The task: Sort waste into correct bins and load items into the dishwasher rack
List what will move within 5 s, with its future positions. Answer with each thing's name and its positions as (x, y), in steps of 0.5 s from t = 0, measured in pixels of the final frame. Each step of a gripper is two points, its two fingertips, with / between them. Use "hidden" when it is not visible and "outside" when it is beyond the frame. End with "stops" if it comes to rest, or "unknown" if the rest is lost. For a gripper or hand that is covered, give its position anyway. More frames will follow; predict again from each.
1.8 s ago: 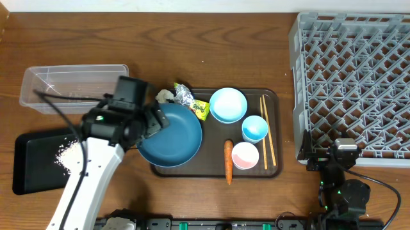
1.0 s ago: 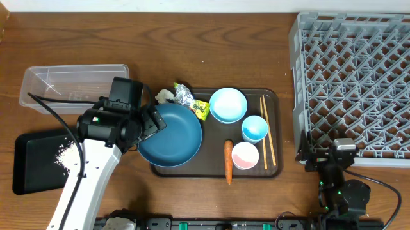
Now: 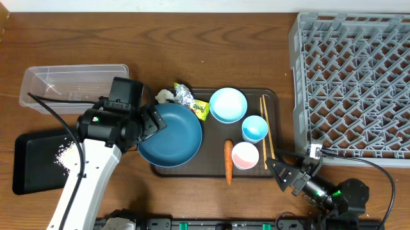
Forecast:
robot's left gripper: (129, 138)/(158, 120) (129, 138)/(158, 120) (129, 138)/(158, 120) (129, 138)/(158, 120) (129, 138)/(158, 120) (129, 138)/(158, 120) (129, 138)/(158, 120) (129, 138)/(158, 120) (118, 136)/(148, 118) (158, 141)/(184, 124) (195, 162)/(226, 159)
robot's right gripper: (267, 160)/(275, 152) (274, 159)/(289, 156) (283, 152)/(310, 154) (259, 162)/(288, 157) (275, 151)/(311, 153) (317, 136)/(353, 152) (342, 133)/(372, 159) (324, 145)/(350, 171) (319, 147)/(342, 173) (309, 142)/(331, 168) (309, 142)/(330, 167)

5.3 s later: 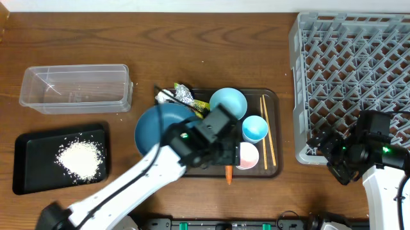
pink cup: (245, 155) (245, 155) (245, 155) (244, 155) (247, 153) (251, 149) (260, 139) (263, 129) (256, 117) (248, 105) (250, 106)
robot's left gripper: (217, 154)/(242, 154) (221, 156)/(240, 156) (232, 159)/(244, 159) (232, 156)/(239, 157) (234, 156)/(235, 156) (239, 149)/(240, 149) (244, 142)/(245, 141) (250, 131)/(251, 131) (243, 124)/(244, 123) (232, 112)/(233, 112) (234, 114)/(234, 113)
robot's right gripper: (309, 142)/(330, 167) (309, 142)/(330, 167) (309, 142)/(330, 167) (309, 142)/(330, 167) (309, 142)/(330, 167) (309, 142)/(330, 167) (309, 142)/(330, 167) (301, 138)/(318, 165) (282, 118)/(286, 134) (293, 107)/(285, 119) (293, 99)/(283, 118)

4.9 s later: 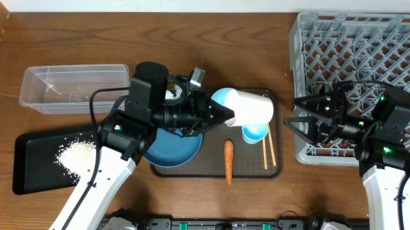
pink cup: (249, 107) (252, 100) (251, 94) (251, 88) (251, 88) (253, 90) (254, 93) (256, 98) (257, 101) (257, 102) (256, 105)
robot's left gripper: (233, 114)/(234, 114) (236, 107)/(236, 106) (241, 104)/(241, 104) (239, 96)/(239, 96) (241, 94)/(241, 94) (242, 95)/(242, 94) (241, 104)/(241, 104) (244, 108)/(244, 108) (245, 110)/(245, 110) (245, 112)/(246, 111) (246, 115)/(247, 113)
robot's right gripper: (294, 100)/(284, 120) (285, 95)/(276, 113) (286, 85)/(273, 100) (281, 71)/(265, 91) (271, 80)/(259, 100) (267, 89)/(256, 108) (269, 84)/(257, 104) (267, 89)/(257, 105) (266, 91)/(257, 105) (265, 94)/(258, 106) (266, 95)/(259, 105)

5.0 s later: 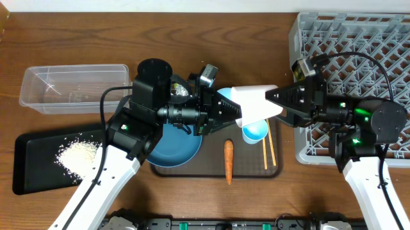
pink cup: (256, 105) (259, 102) (280, 91) (305, 80) (333, 71) (362, 63) (391, 54) (382, 63) (372, 71) (365, 78) (368, 82)
robot's left gripper: (246, 115)/(247, 113) (246, 113)/(248, 111) (237, 111)/(239, 108) (211, 123)/(217, 118) (205, 124)/(212, 118) stops
robot's right gripper: (266, 95)/(259, 105) (271, 94)/(263, 102) (292, 84)/(284, 92) (318, 75)/(310, 83) (343, 63)/(335, 71) (393, 44)/(384, 51) (409, 53)/(399, 60) (406, 53)/(399, 60) (390, 65)/(386, 76) (377, 66)/(385, 80) (370, 66)/(388, 79)

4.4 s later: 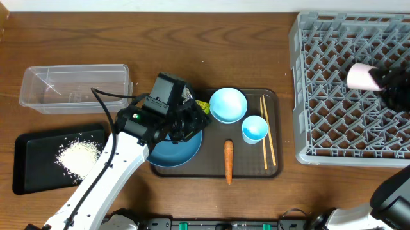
pink cup: (364, 77) (368, 81) (372, 85) (375, 89) (387, 90) (393, 91) (390, 98) (390, 98) (390, 98) (390, 98) hidden
robot's left gripper: (204, 125)/(212, 119) (204, 125)/(212, 119) (206, 128)/(215, 122) (206, 128)/(215, 123) (205, 128)/(214, 122) (205, 128)/(214, 122) (203, 131)/(215, 124) (209, 136)/(222, 130) (224, 135)/(238, 131) (237, 128)/(250, 124) (241, 134)/(250, 132)
robot's right gripper: (373, 70)/(378, 84) (373, 64)/(389, 78) (367, 75)/(385, 87) (378, 77)/(395, 90) (395, 78)/outside (395, 78)/outside (392, 72)/outside (333, 52)/(360, 69) (308, 62)/(337, 78) (301, 75)/(332, 88) (297, 83)/(326, 96)

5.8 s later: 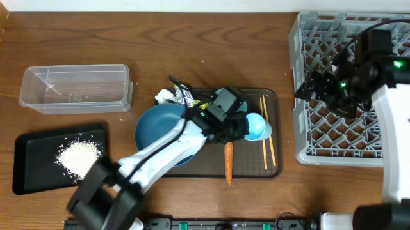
light blue cup: (256, 127) (249, 101) (256, 97) (260, 94) (259, 91) (263, 85) (266, 88) (277, 97) (284, 98) stops
robot's left gripper: (247, 130)/(248, 130) (236, 105)/(236, 105) (245, 104)/(245, 103) (244, 102)/(244, 101) (244, 101)/(244, 100) (247, 93)/(247, 93) (250, 98)/(251, 98) (263, 108)/(264, 108) (268, 107)/(268, 107) stops
robot's right gripper: (296, 95)/(325, 108) (311, 98)/(332, 112) (308, 83)/(300, 101) (303, 82)/(291, 107) (306, 85)/(294, 106) (299, 90)/(288, 108) (300, 85)/(289, 104) (300, 83)/(289, 104) (299, 83)/(288, 102) (296, 86)/(290, 100) (295, 86)/(290, 99)

